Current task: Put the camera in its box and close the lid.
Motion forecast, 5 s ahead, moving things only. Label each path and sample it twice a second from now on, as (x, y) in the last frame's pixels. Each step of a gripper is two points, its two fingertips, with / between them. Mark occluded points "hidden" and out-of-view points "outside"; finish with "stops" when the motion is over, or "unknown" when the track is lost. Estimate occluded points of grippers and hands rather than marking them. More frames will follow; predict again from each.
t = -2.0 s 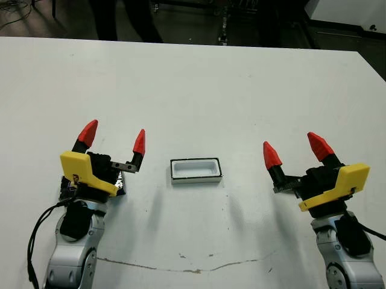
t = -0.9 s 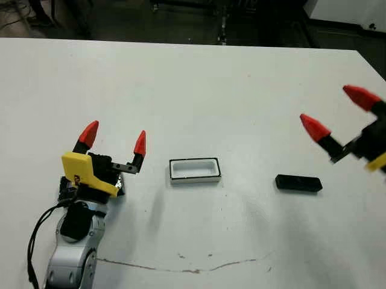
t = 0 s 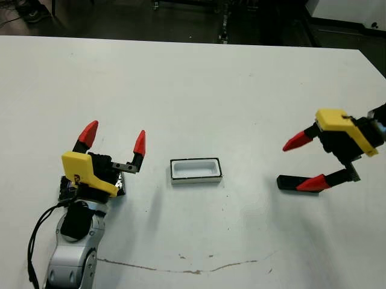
black rectangular camera: (300, 184) (300, 184) (300, 184) (300, 184) (300, 184) (300, 184) (300, 184) (297, 179) (271, 142) (214, 124) (192, 144)
right gripper: (296, 188)/(283, 150) (305, 188)/(291, 151) (304, 193)/(290, 157) (303, 197)/(289, 162) (302, 201)/(288, 166) (301, 204)/(288, 170) (297, 200)/(289, 177) (292, 186)/(289, 172) (264, 148)/(266, 134) (208, 132)/(209, 116) (185, 152)/(186, 137)

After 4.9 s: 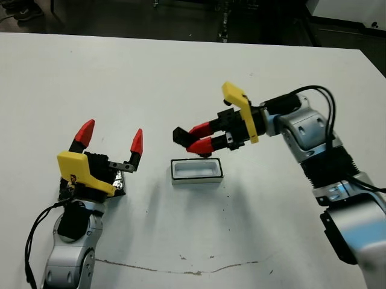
black rectangular camera: (192, 142) (189, 154) (192, 161) (196, 162) (199, 162) (200, 165) (199, 166) (198, 168) stops
right gripper: (186, 150)/(186, 135) (183, 161)/(183, 145) (186, 169)/(186, 154) (190, 169)/(190, 155) (193, 170)/(192, 155) (194, 174)/(192, 158) (194, 175)/(192, 158) (196, 177)/(193, 153) (198, 180)/(195, 148) (206, 156)/(209, 120) (240, 129)/(256, 107)

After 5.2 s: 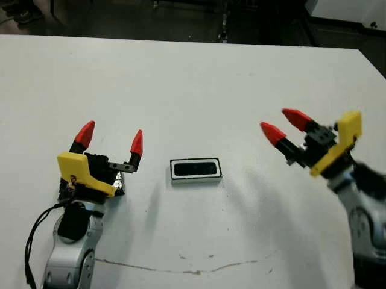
left gripper: (93, 120)/(141, 129) (80, 110)/(130, 125) (73, 99)/(115, 130) (84, 105)/(101, 154) (100, 129)/(97, 179) (107, 146)/(101, 194) (107, 153)/(102, 199) (105, 157)/(102, 201) (103, 162)/(102, 204) (102, 163)/(104, 201) (99, 164)/(103, 201)
right gripper: (261, 123)/(282, 110) (279, 134)/(290, 129) (290, 143)/(295, 141) (290, 144)/(294, 143) (289, 145)/(293, 144) stops

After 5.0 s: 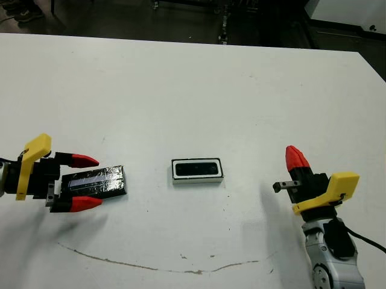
glossy black box lid: (93, 185) (93, 185) (95, 184) (97, 182) (114, 169) (142, 149) (165, 152) (173, 155) (175, 157) (179, 160) (183, 163)
left gripper: (99, 164)/(103, 201) (100, 167)/(103, 205) (98, 168)/(105, 199) (97, 169)/(108, 194) (113, 157)/(124, 181) (139, 136)/(150, 162) (164, 140)/(172, 164) (172, 143)/(179, 168) (173, 146)/(180, 171) (177, 149)/(184, 174) (181, 152)/(188, 177)
right gripper: (287, 146)/(291, 145) (288, 147)/(292, 146) (287, 148)/(292, 146) (287, 148)/(291, 147) (286, 150)/(290, 148) (284, 151)/(289, 150) (282, 152)/(286, 150) stops

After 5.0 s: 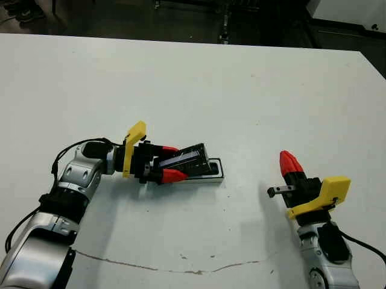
glossy black box lid: (183, 163) (187, 166) (200, 165) (202, 165) (202, 168) (200, 170) (198, 170) stops
left gripper: (181, 152)/(188, 177) (186, 153)/(193, 177) (199, 153)/(208, 175) (201, 153)/(210, 175) (202, 155)/(209, 180) (201, 157)/(207, 182) (192, 154)/(196, 183) (176, 147)/(179, 184) (146, 126)/(160, 158) (125, 106)/(148, 128) (147, 107)/(162, 115)

